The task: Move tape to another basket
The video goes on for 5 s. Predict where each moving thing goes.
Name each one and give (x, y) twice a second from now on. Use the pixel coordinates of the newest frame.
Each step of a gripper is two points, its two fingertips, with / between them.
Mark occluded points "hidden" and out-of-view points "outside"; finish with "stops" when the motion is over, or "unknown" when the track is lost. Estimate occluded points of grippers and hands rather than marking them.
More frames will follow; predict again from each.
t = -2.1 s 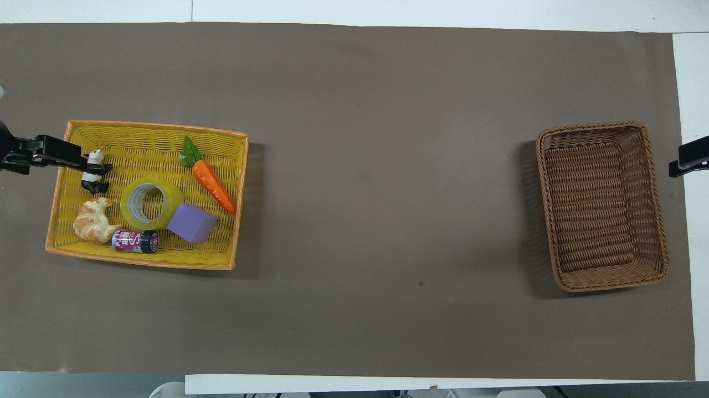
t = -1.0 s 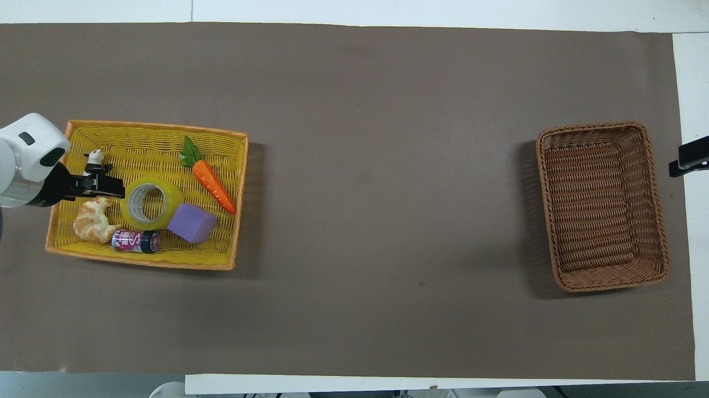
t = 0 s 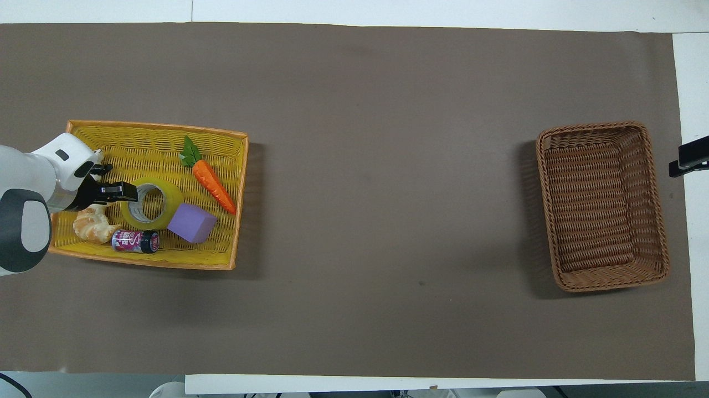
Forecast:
yellow tape roll: (152, 203) (152, 203) (151, 198) (190, 185) (253, 172) (322, 177) (326, 174) stops
robot's left gripper: (131, 197)/(102, 200) (139, 198)/(113, 201) (135, 201)/(126, 202) (118, 173)/(108, 174) (230, 178)/(221, 181) (303, 186)/(293, 190) stops
robot's right gripper: outside/(674, 171) outside/(674, 171) outside/(674, 171) outside/(674, 171) outside/(674, 171) outside/(673, 175) (660, 172)/(611, 167) (543, 164)/(524, 147) (447, 153)/(429, 139) (389, 168)/(366, 156) (374, 179)/(350, 167)

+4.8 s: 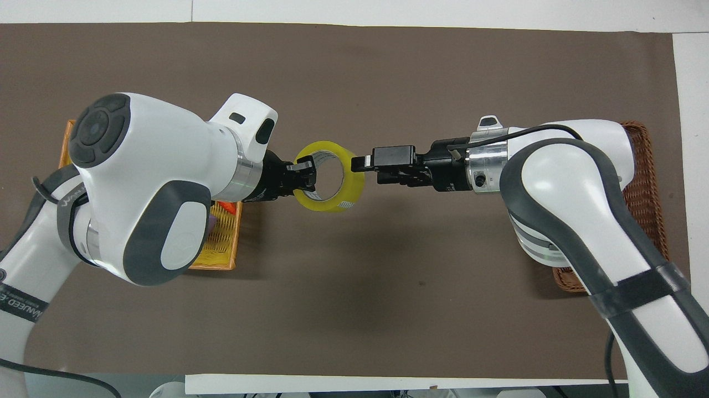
yellow tape roll: (329, 176) (330, 177) (331, 178) (331, 179) (332, 179) (368, 166) (497, 162) (578, 186) (602, 202) (600, 210) (594, 217)
robot's left gripper: (307, 185)/(298, 189) (308, 186)/(298, 190) (310, 187)/(300, 191) (310, 188)/(300, 192) (311, 188)/(300, 193) (271, 163)/(225, 184) (139, 146)/(89, 159) (71, 151)/(21, 160) (84, 146)/(32, 153) stops
robot's right gripper: (379, 176)/(356, 165) (367, 182)/(341, 172) (365, 182)/(341, 172) (356, 180)/(341, 174) (356, 180)/(342, 174) (386, 171)/(374, 163) (520, 164)/(518, 153) (600, 188)/(599, 182) (619, 202)/(618, 199) (617, 208)/(615, 206) (610, 215)/(606, 214)

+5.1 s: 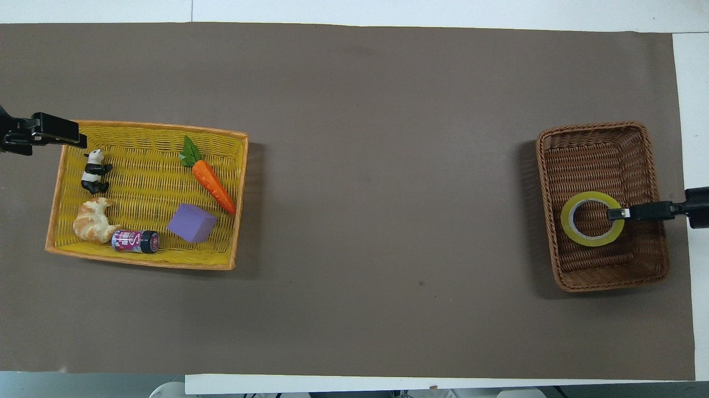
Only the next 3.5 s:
robot's left gripper: (78, 144)/(26, 151) (71, 144)/(19, 152) (70, 144)/(18, 152) (82, 146)/(31, 152) (76, 146)/(24, 153) (76, 146)/(24, 153) (85, 150)/(33, 155) (85, 163)/(27, 164)
robot's right gripper: (609, 215)/(606, 214) (617, 215)/(611, 214) (633, 200)/(620, 205) (643, 176)/(618, 190) (648, 165)/(607, 179) outside/(662, 199) outside/(654, 186) outside/(660, 187)

